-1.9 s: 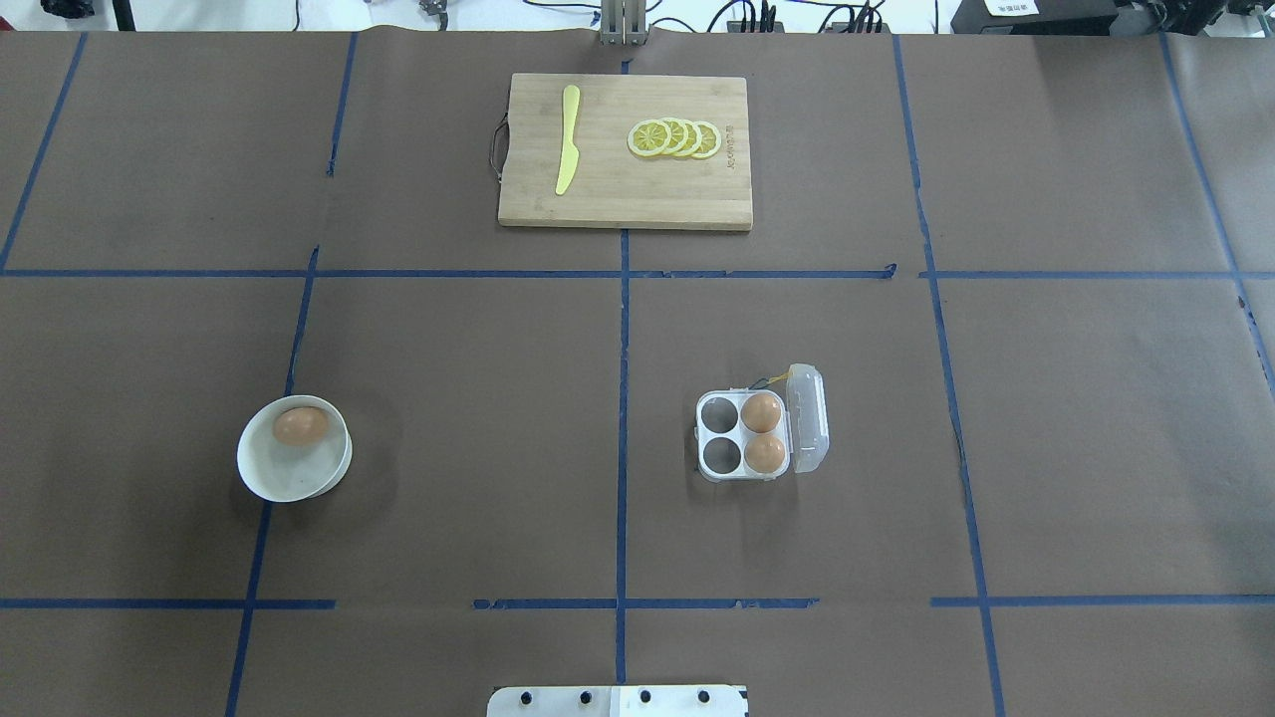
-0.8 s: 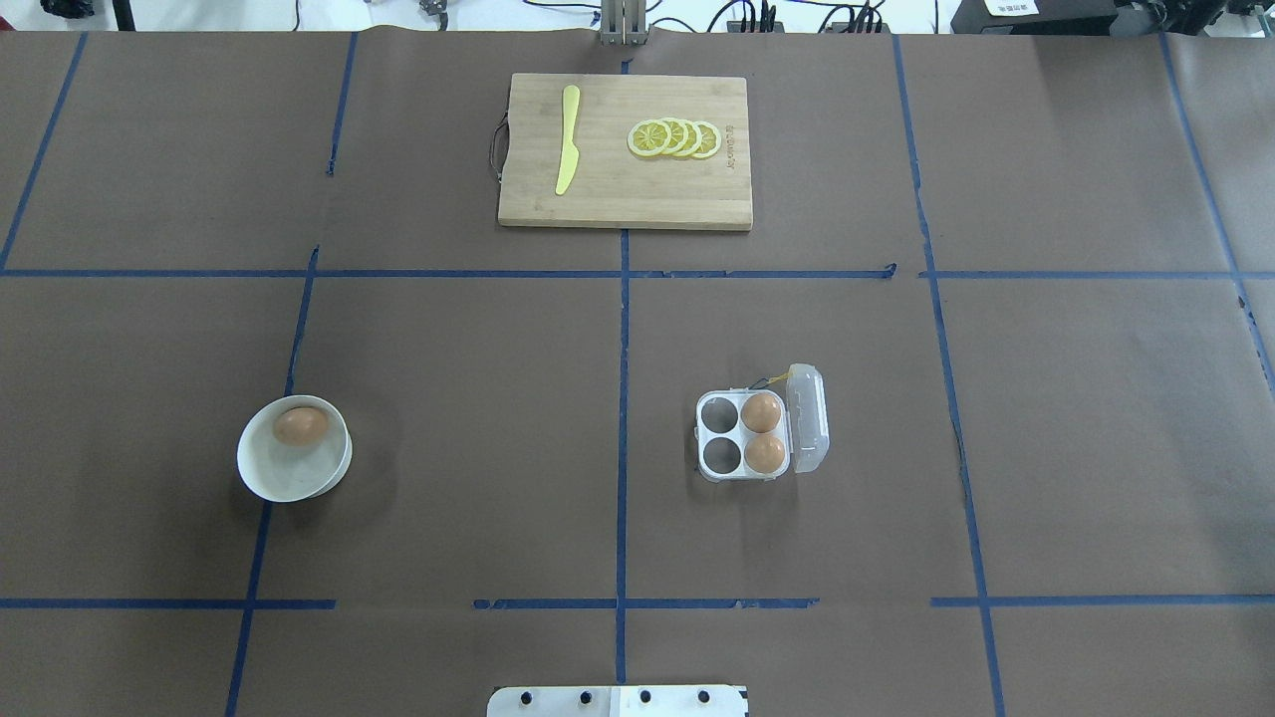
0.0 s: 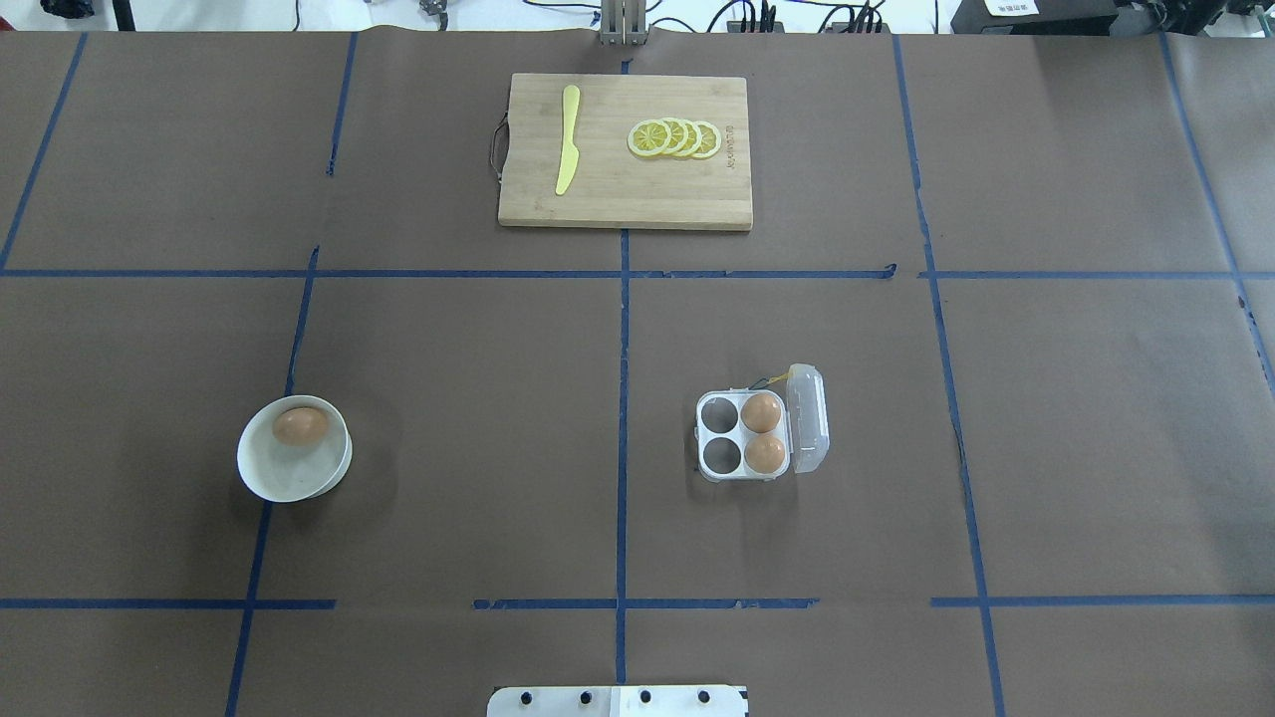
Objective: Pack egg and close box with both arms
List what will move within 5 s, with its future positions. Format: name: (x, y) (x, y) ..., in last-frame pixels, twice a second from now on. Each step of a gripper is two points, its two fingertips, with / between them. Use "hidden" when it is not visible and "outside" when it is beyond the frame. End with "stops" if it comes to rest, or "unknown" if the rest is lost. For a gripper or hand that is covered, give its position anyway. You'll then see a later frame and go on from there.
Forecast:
robot's left gripper: outside outside/(35, 291) (111, 344)/(185, 343) (176, 382)/(253, 375) (227, 418)/(303, 415) (252, 411)/(317, 434) (219, 338)/(270, 398) (249, 351)/(285, 411) (270, 374)/(296, 443) (273, 384)/(291, 444) (279, 397)/(294, 450)

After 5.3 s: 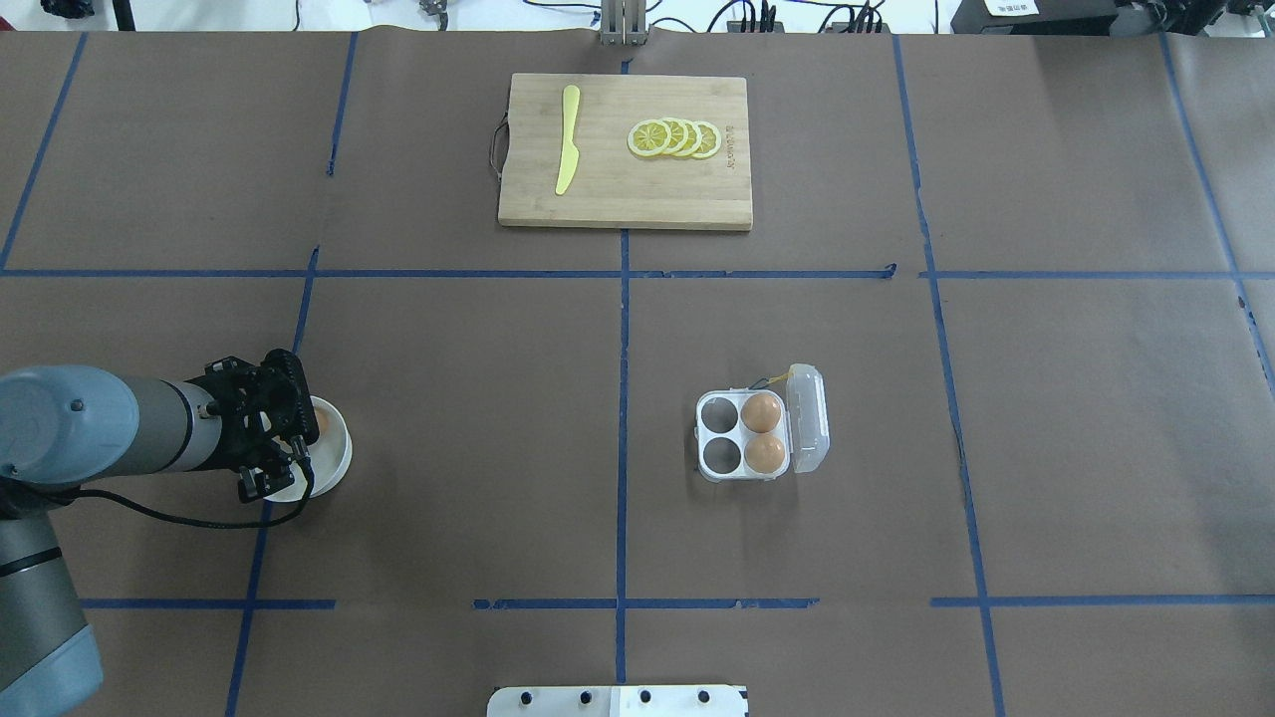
brown egg: (301, 426) (301, 426) (301, 426) (301, 426) (301, 426) (301, 426) (296, 426) (279, 426) (356, 402) (495, 411) (650, 434)
robot's left gripper: (283, 404)/(297, 456) (284, 410)/(297, 462) (286, 417)/(298, 468) (296, 420)/(308, 471) (300, 419)/(312, 470) (304, 419)/(315, 469) (302, 422)/(311, 458) (285, 415)/(296, 452) (311, 400)/(330, 434) (475, 404)/(502, 431) (633, 452)/(668, 470)

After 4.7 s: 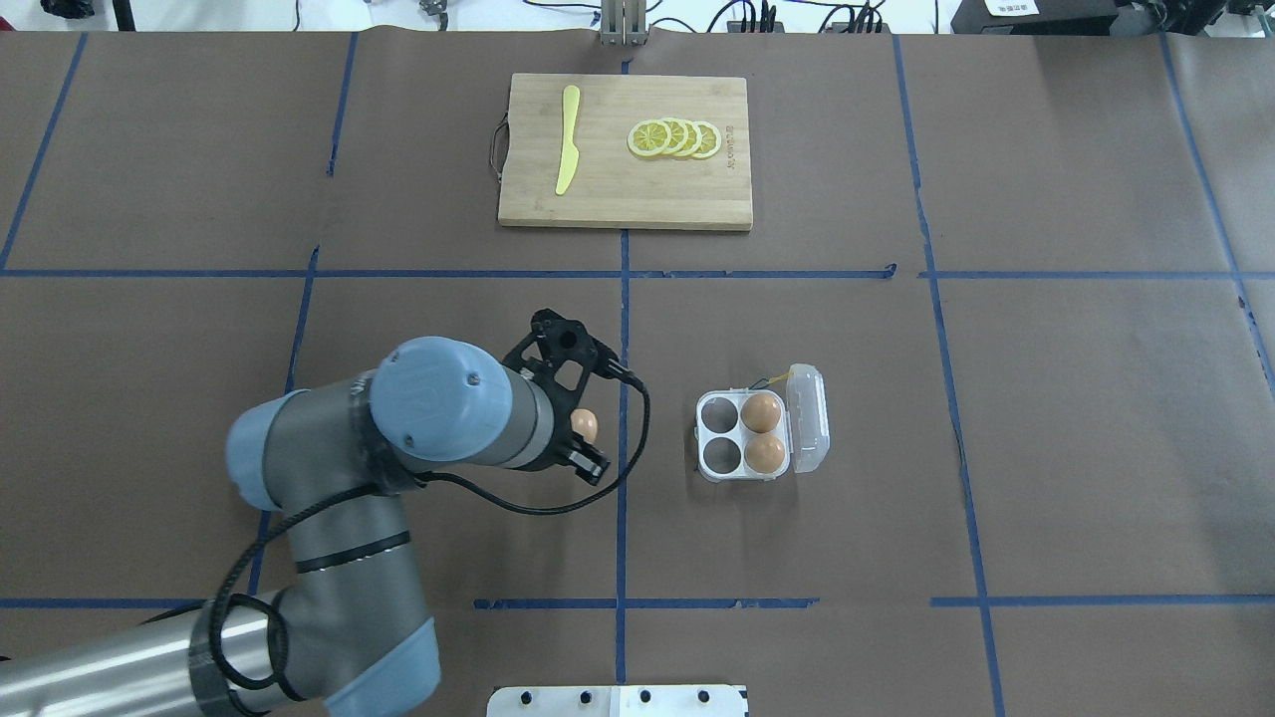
brown egg: (576, 424) (687, 438) hidden hidden hidden (721, 456) stops
robot's left gripper: (553, 431)/(584, 453) (679, 453)/(715, 468) (710, 448)/(748, 462) (705, 448)/(742, 462) (705, 446)/(749, 462) (688, 432)/(756, 457) (595, 391)/(657, 415) (435, 329)/(491, 362) (340, 286)/(393, 325) (216, 243)/(270, 288) outside/(50, 255)
robot's right gripper: outside outside outside outside outside outside (1163, 340)/(1226, 344) (937, 352)/(1000, 367) (719, 386)/(787, 407) (715, 361)/(791, 387) (919, 307)/(998, 333)

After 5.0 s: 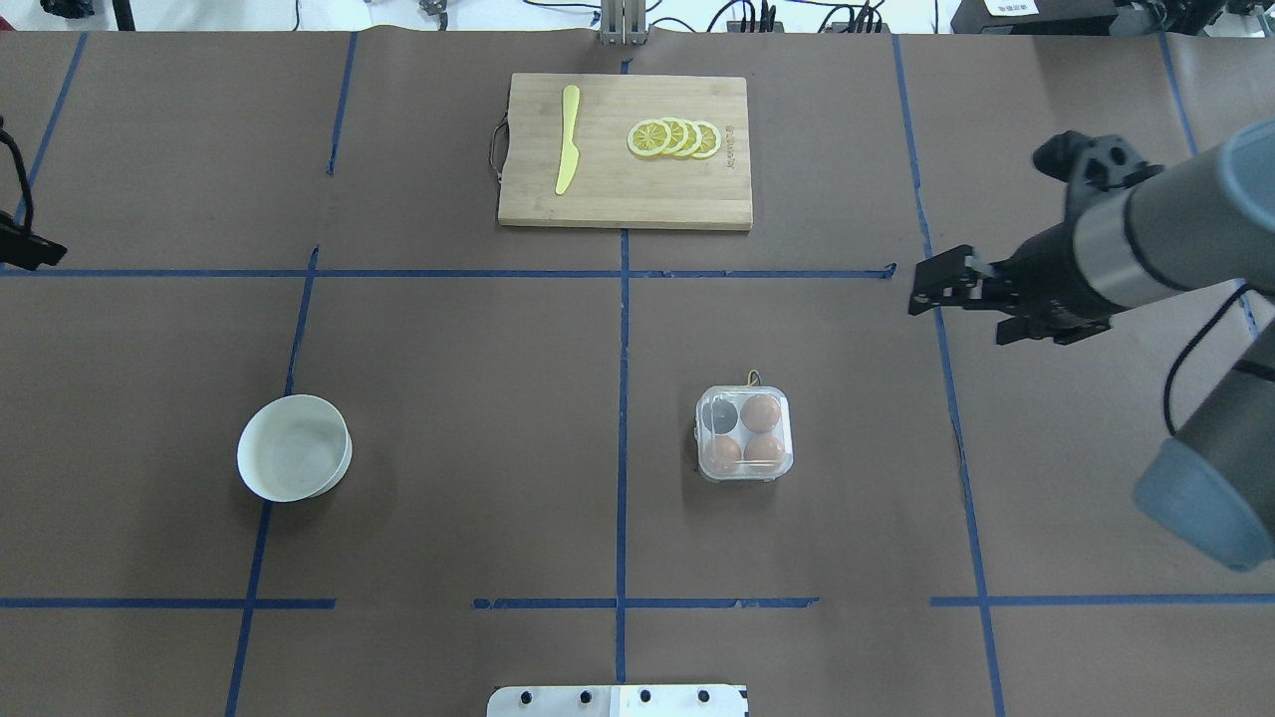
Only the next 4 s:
robot's left gripper: outside/(50, 255) outside outside outside outside outside outside outside outside
robot's right gripper: (919, 307)/(998, 333) (1209, 308)/outside outside outside outside outside outside outside outside

